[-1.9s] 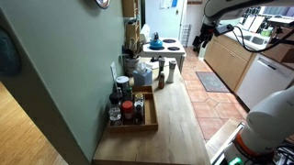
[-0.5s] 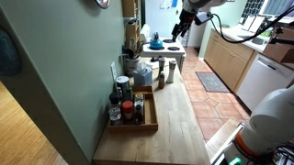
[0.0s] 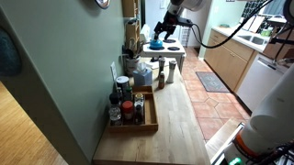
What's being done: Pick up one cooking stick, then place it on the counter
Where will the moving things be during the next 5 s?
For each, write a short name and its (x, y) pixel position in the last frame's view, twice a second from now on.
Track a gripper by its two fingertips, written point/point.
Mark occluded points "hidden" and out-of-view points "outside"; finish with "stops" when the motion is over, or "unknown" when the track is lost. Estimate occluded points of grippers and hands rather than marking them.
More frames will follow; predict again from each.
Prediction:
wooden cooking spoon: (137, 55) (137, 55) (137, 55) (137, 55) (137, 55) (137, 55) (137, 55) (137, 54) (138, 54) (138, 53) (140, 46)
gripper: (165, 40)/(156, 40) (158, 41)/(148, 40) (157, 41)/(147, 40) (154, 43)/(143, 41) (149, 46)/(139, 44) (147, 49)/(137, 45) (147, 51)/(138, 48) (144, 51)/(141, 50) (144, 50)/(143, 49) (145, 45)/(144, 44) (148, 36)/(146, 35)

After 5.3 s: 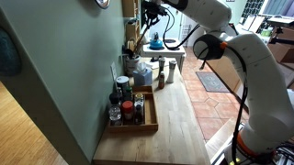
wooden cooking spoon: (141, 40) (143, 36) (146, 35) (153, 37) (159, 45) (159, 54) (158, 61) (155, 65) (150, 69) (150, 71) (151, 72)
gripper: (149, 29)/(148, 28) (152, 24)/(151, 23) (154, 21)/(153, 21) (160, 24)/(159, 23) (167, 32)/(165, 32) (163, 43)/(162, 43) (163, 50)/(161, 50) (160, 53)/(159, 53) (157, 58)/(156, 58) (157, 60)/(156, 60) (160, 64)/(154, 64)

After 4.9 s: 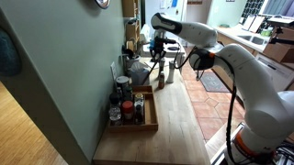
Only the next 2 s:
wooden cooking spoon: (151, 72) (152, 73) (152, 75) (152, 78) (152, 79)
gripper: (159, 63)/(155, 63) (162, 63)/(152, 62) (163, 60)/(153, 60) (166, 52)/(155, 52) (167, 43)/(156, 43)

